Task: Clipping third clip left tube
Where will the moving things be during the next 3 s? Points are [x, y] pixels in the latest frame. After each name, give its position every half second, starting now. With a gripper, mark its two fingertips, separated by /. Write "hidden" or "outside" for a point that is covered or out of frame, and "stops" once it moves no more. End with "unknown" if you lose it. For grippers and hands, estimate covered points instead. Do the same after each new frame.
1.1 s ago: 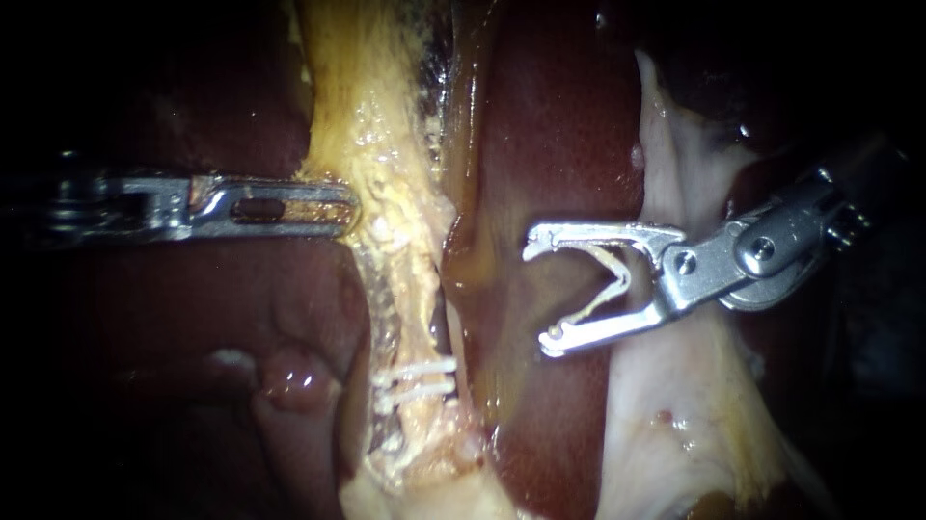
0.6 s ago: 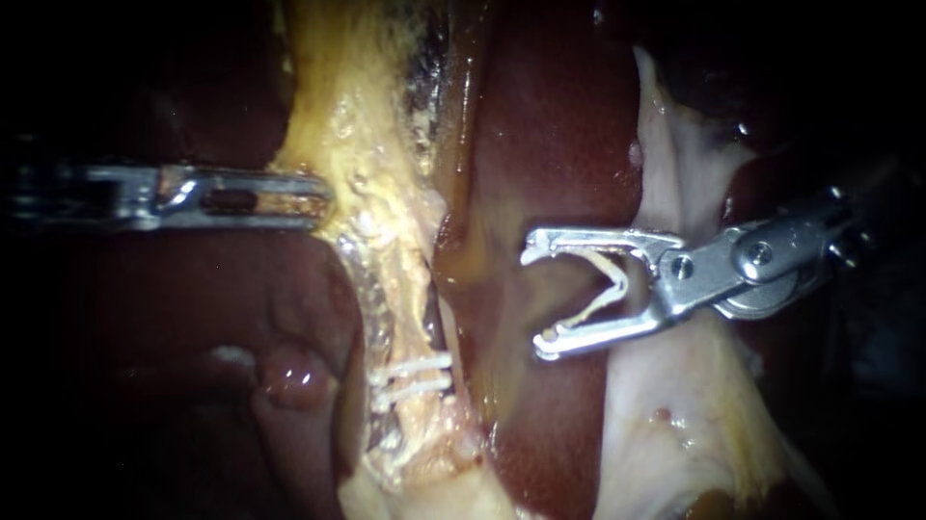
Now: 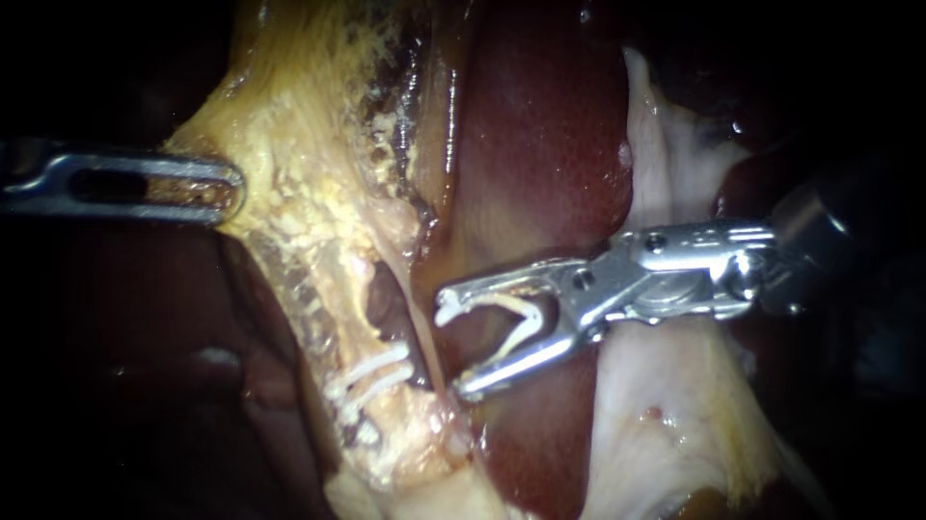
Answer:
white surgical clip: [499, 329] [428, 315] [408, 323] [406, 331] [376, 351] [385, 328] [363, 312]
left gripper: [243, 194]/[236, 182] [253, 207]/[245, 195] [256, 210]/[247, 197] stops
right gripper: [438, 299]/[454, 390] [380, 286]/[388, 365] [373, 293]/[366, 375] [367, 305]/[370, 384] [347, 325]/[340, 403] [359, 303]/[347, 376] [344, 298]/[321, 355]

